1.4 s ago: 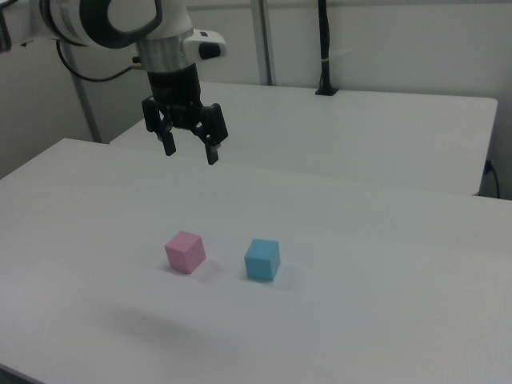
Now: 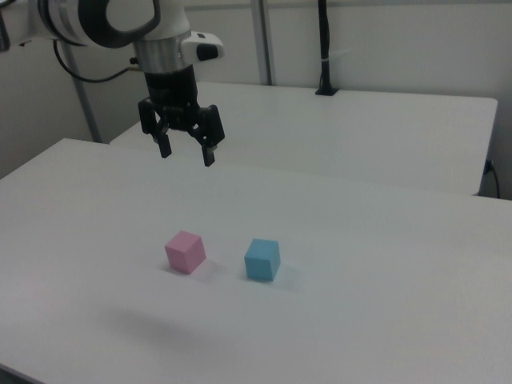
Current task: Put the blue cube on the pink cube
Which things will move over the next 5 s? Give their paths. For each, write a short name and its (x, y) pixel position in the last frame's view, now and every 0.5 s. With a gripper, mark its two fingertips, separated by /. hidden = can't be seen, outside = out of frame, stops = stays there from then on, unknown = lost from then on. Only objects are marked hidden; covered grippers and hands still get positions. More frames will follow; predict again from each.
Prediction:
blue cube: (262, 260) (262, 260) (262, 260) (262, 260) (261, 260) (237, 236) (209, 216) (186, 217) (183, 223) (181, 227) (179, 230)
gripper: (210, 164)/(170, 157) (257, 184)/(212, 183) (287, 233)/(249, 226) (279, 248)/(243, 241) (274, 255)/(240, 249) (265, 249)/(245, 246) (217, 211)/(199, 208) (192, 218)/(176, 213) (192, 222)/(176, 217) (186, 225)/(171, 220) (194, 213)/(166, 205)

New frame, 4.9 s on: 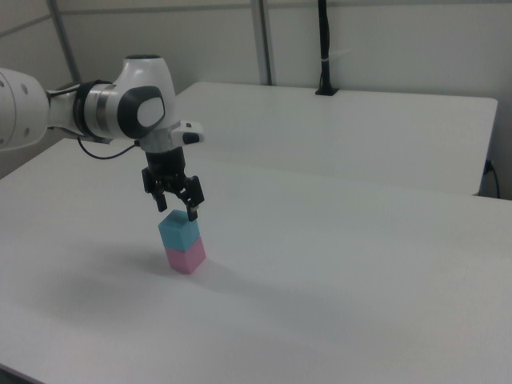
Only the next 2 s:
gripper: (193, 219)/(166, 211) (171, 166)/(145, 157) (182, 157)/(149, 146) (208, 148)/(171, 138) (206, 149)/(172, 138)

